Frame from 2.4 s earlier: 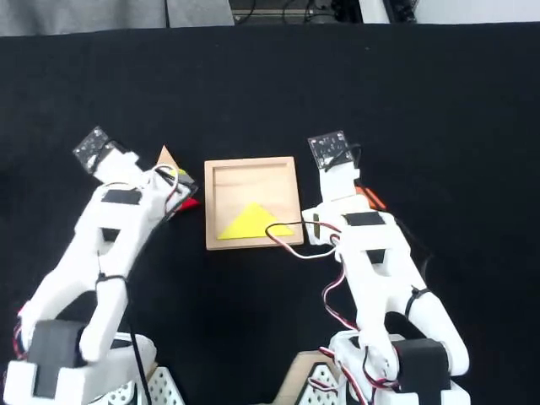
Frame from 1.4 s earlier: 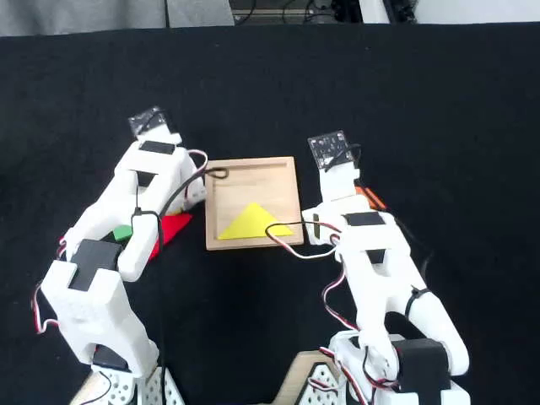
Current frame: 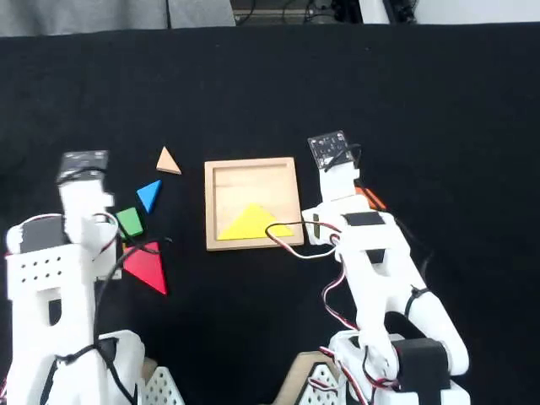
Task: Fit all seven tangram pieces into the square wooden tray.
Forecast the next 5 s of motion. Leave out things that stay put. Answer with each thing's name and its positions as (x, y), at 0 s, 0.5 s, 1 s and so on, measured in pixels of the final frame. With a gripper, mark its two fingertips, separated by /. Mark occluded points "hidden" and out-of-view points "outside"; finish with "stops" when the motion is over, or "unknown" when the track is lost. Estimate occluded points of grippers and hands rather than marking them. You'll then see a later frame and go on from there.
large red triangle: (148, 262) (149, 259) (151, 255) (154, 250) (161, 242) (166, 247) (171, 252) (171, 252) (164, 252) (155, 252) (153, 249)
green square: (128, 223) (127, 223) (127, 222) (127, 219) (129, 199) hidden hidden hidden hidden hidden hidden
left gripper: (103, 267)/(119, 267) (106, 279)/(127, 271) (108, 287)/(133, 273) (108, 277)/(132, 263) (115, 231)/(138, 216) (133, 246)/(157, 241) (152, 260)/(175, 267) (156, 251)/(202, 250) (157, 251)/(201, 255) (149, 242)/(176, 244) (148, 231)/(162, 233)

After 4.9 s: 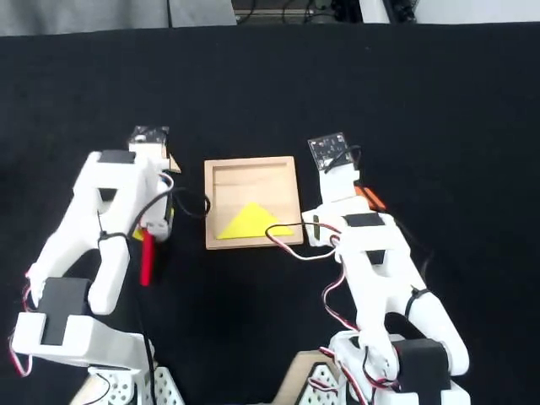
large red triangle: (148, 252) (172, 233) (196, 215) (219, 196) (219, 198) (217, 205) (217, 205) (220, 205) (223, 205) (225, 206) (223, 210)
left gripper: (143, 235)/(157, 236) (167, 218)/(180, 219) (191, 202)/(203, 202) (214, 186)/(226, 186) (214, 187)/(226, 187) (212, 197)/(226, 199) (210, 196)/(239, 198) (215, 197)/(248, 200) (231, 192)/(264, 193) (242, 191)/(274, 192) (241, 199)/(273, 203)
right gripper: (343, 235)/(354, 233) (343, 236)/(354, 234) (343, 237)/(354, 235) (343, 238)/(354, 235) (343, 238)/(354, 235) (343, 238)/(354, 235) (343, 238)/(354, 235) (343, 238)/(354, 235) (351, 237)/(363, 235) (358, 236)/(370, 235) (358, 236)/(370, 235)

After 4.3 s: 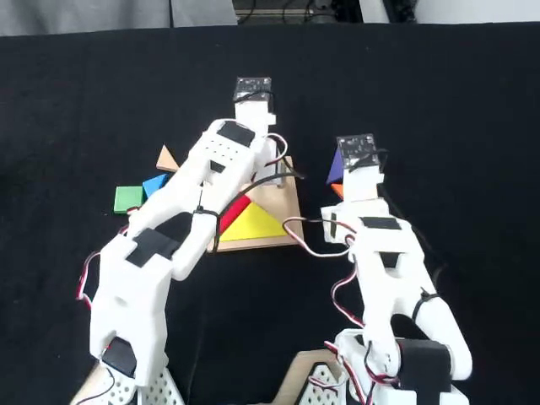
large red triangle: (225, 205) (224, 208) (222, 212) (218, 222) (213, 230) stops
square wooden tray: (251, 203) (250, 206) (249, 209) (247, 215) (244, 224) (240, 229) stops
large yellow triangle: (254, 225) (253, 228) (251, 230) (251, 236) (248, 246) (244, 251) stops
left gripper: (243, 187)/(275, 187) (241, 196)/(273, 199) (240, 204)/(272, 210) (251, 219)/(283, 230) (251, 226)/(283, 238) (242, 201)/(274, 211) (149, 202)/(186, 200) (111, 220)/(145, 211) (110, 249)/(136, 236) (110, 272)/(128, 256) (109, 270)/(127, 254)
right gripper: (358, 236)/(370, 235) (358, 236)/(370, 235) (358, 236)/(370, 235) (358, 236)/(370, 235) (364, 236)/(376, 235) (385, 235)/(397, 236) (374, 238)/(388, 237) (367, 230)/(383, 224) (362, 215)/(379, 200) (357, 203)/(376, 182) (356, 198)/(373, 176)

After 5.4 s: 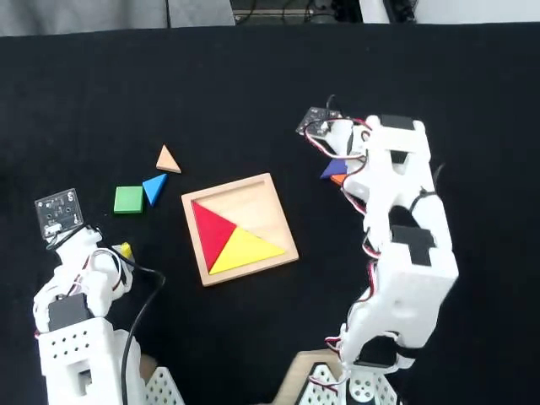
orange parallelogram: (358, 183) (363, 176) (369, 192) (339, 201) (316, 205) (323, 208) (336, 221) (331, 237) (325, 243) (324, 247) (328, 251)
right gripper: (354, 193)/(368, 173) (356, 186)/(369, 168) (361, 193)/(377, 178) (338, 198)/(356, 189) (318, 202)/(337, 196) (323, 204)/(341, 198) (336, 215)/(356, 206) (341, 222)/(366, 209) (328, 234)/(355, 219) (317, 249)/(342, 232) (322, 251)/(346, 237)

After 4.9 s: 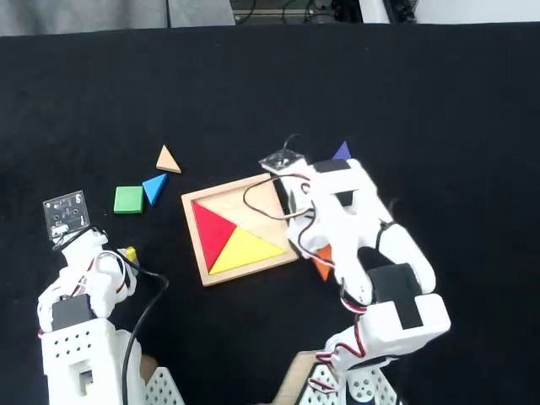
orange parallelogram: (323, 252) (336, 247) (335, 246) (327, 248) (321, 246) (320, 246) (320, 245) hidden hidden hidden hidden
right gripper: (317, 251)/(342, 236) (334, 245)/(359, 229) (329, 255)/(353, 237) (322, 256)/(344, 238) (327, 251)/(350, 231) (323, 257)/(345, 237) (315, 259)/(337, 240) (315, 255)/(336, 236) stops

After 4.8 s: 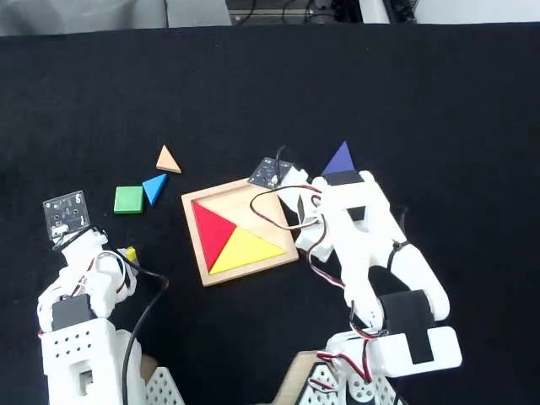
orange parallelogram: hidden hidden hidden hidden (312, 240) (310, 238) hidden hidden (321, 225) stops
right gripper: (316, 253)/(338, 234) (315, 256)/(337, 237) (313, 259)/(335, 240) (308, 256)/(330, 237) (314, 252)/(336, 233) (316, 252)/(338, 233) (309, 250)/(331, 230) (321, 239)/(343, 220) (334, 229)/(356, 209) (327, 229)/(349, 210) (321, 229)/(343, 210)

